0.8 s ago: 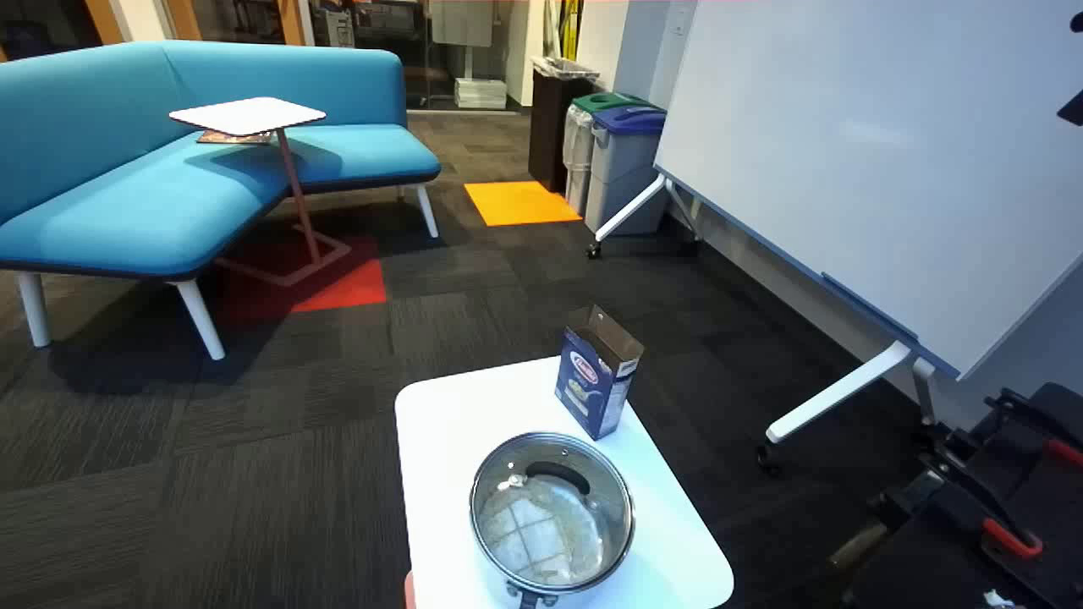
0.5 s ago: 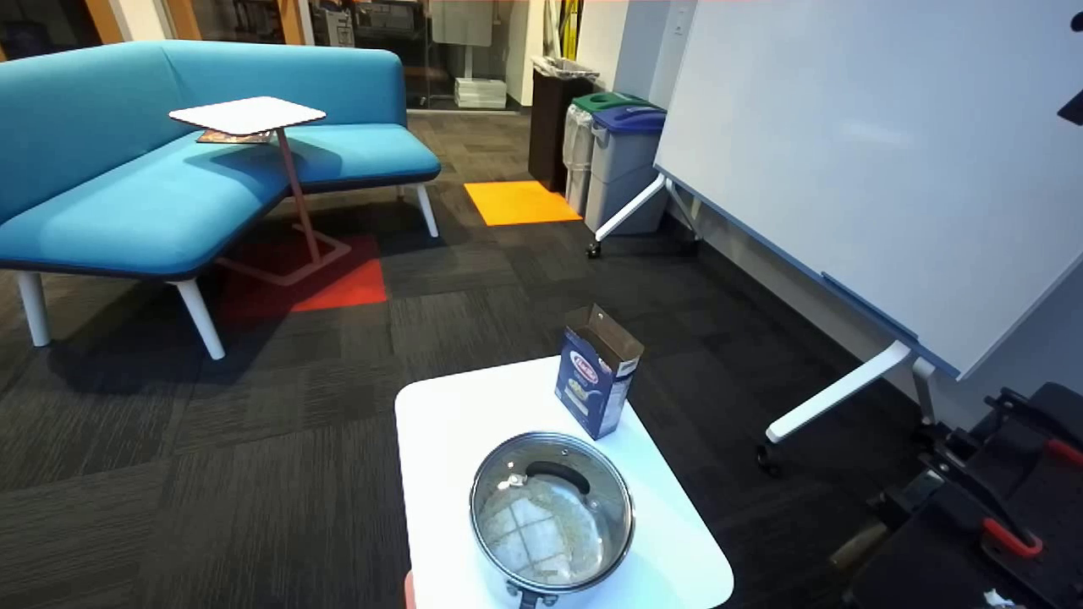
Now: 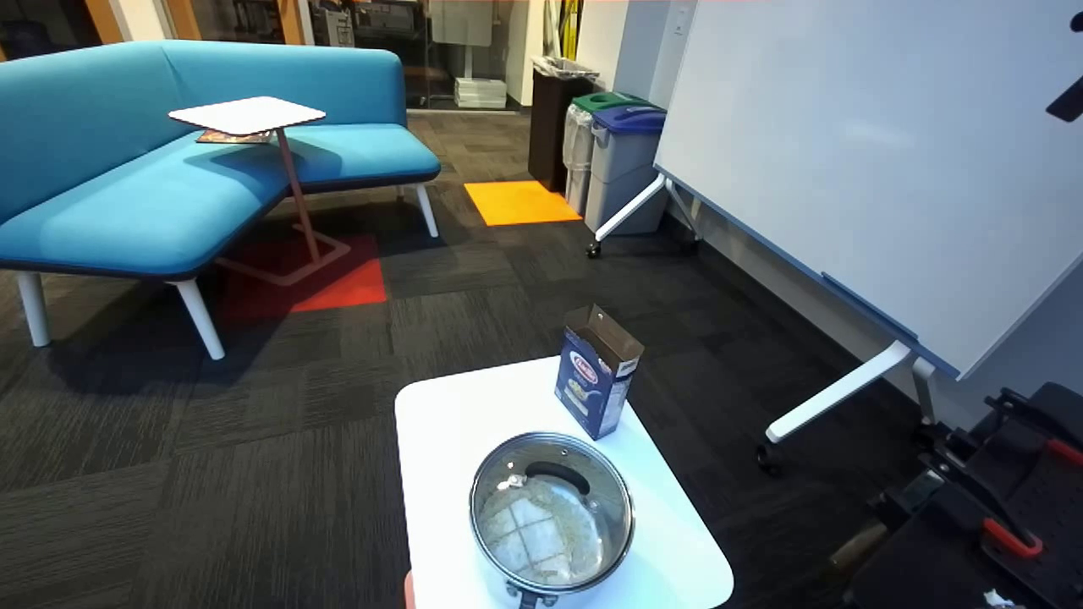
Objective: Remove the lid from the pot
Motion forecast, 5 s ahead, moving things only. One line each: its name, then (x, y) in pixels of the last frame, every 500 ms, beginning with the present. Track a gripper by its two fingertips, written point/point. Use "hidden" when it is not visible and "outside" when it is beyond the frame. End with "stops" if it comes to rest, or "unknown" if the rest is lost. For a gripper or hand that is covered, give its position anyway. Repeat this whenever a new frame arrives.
glass lid with black handle: (552, 509) (552, 509) (552, 509) (552, 509) (552, 509) (552, 509) (552, 509) (552, 509) (552, 509) (553, 505) (543, 472)
gripper: (1052, 113)/(1055, 115) (915, 132)/(917, 152) (831, 178)/(822, 210) (820, 178)/(810, 211) (703, 259)/(683, 311) (602, 345)/(562, 401) (553, 427)/(508, 486) (566, 426)/(520, 485) (568, 448)/(538, 485) (556, 467)/(549, 476) (549, 436)/(542, 445)

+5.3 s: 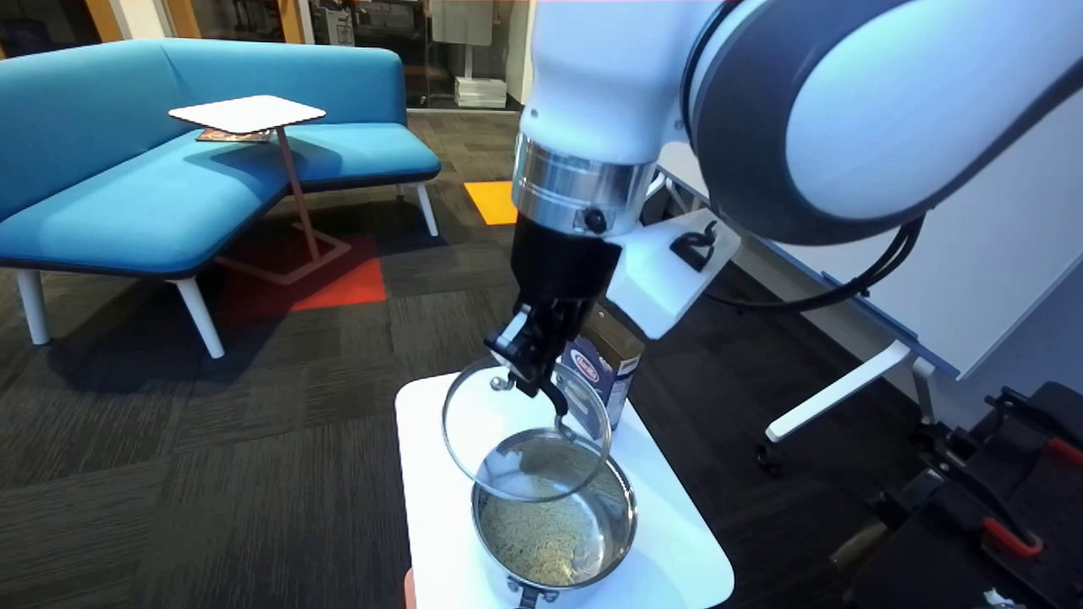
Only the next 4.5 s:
glass lid with black handle: (526, 425) (490, 336) (472, 342) (475, 382) (475, 412) (473, 428) stops
gripper: (534, 381)/(526, 389) (499, 292)/(491, 297) (479, 311)/(470, 315) (481, 356)/(473, 360) (478, 389)/(469, 393) (478, 399)/(470, 402) (485, 398)/(467, 403) (483, 372)/(430, 390) (497, 313)/(431, 341) (566, 294)/(507, 331)

